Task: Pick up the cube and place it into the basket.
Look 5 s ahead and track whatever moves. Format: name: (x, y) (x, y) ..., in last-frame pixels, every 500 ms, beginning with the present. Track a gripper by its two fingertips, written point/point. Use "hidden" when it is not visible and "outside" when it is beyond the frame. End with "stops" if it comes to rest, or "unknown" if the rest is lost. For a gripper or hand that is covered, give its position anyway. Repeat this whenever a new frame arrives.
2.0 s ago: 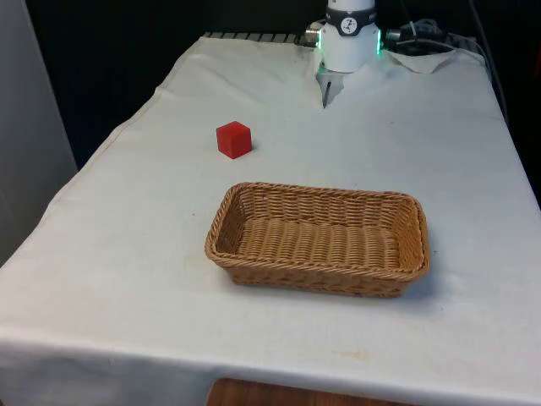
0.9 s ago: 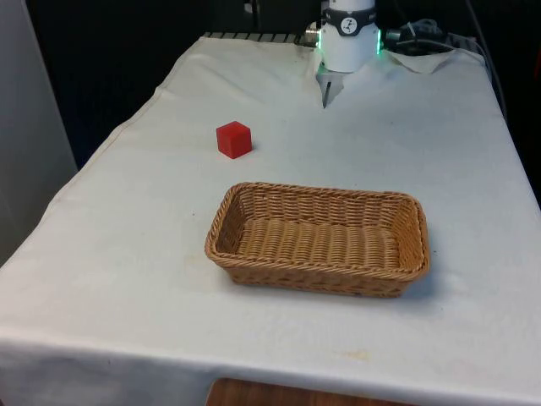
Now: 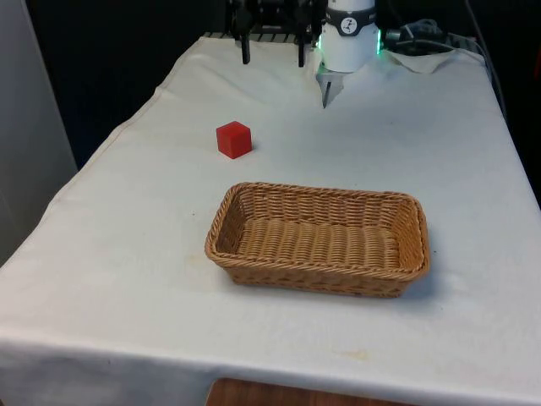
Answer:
black two-finger gripper: (246, 63)/(301, 66) (245, 83)/(297, 90) (239, 92)/(288, 102) (232, 102)/(277, 114) (223, 111)/(265, 125) (218, 120)/(257, 136) (216, 127)/(253, 144) (215, 129)/(252, 148) (215, 129)/(251, 148) (220, 134)/(247, 149) (220, 137)/(240, 150)

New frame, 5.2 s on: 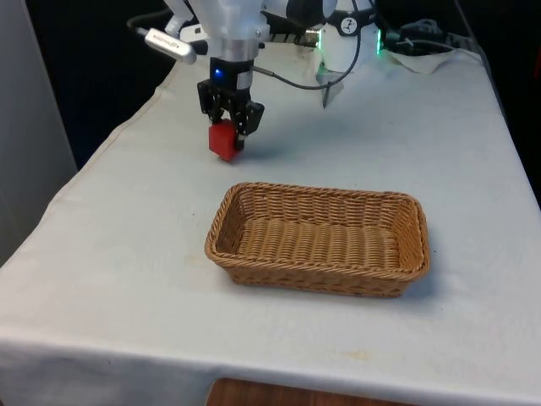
red cube: (226, 140) (227, 139) (229, 138) (237, 132) (248, 132) (261, 146) (275, 173) (288, 197) (298, 224) (300, 233) (301, 237)
black two-finger gripper: (217, 136)/(238, 150) (218, 136)/(240, 150) (219, 135)/(243, 149) (226, 130)/(251, 145) (237, 129)/(264, 145) (250, 143)/(278, 159) (263, 169)/(293, 187) (275, 194)/(305, 212) (285, 218)/(315, 237) (283, 216)/(320, 236) (277, 208)/(323, 228)

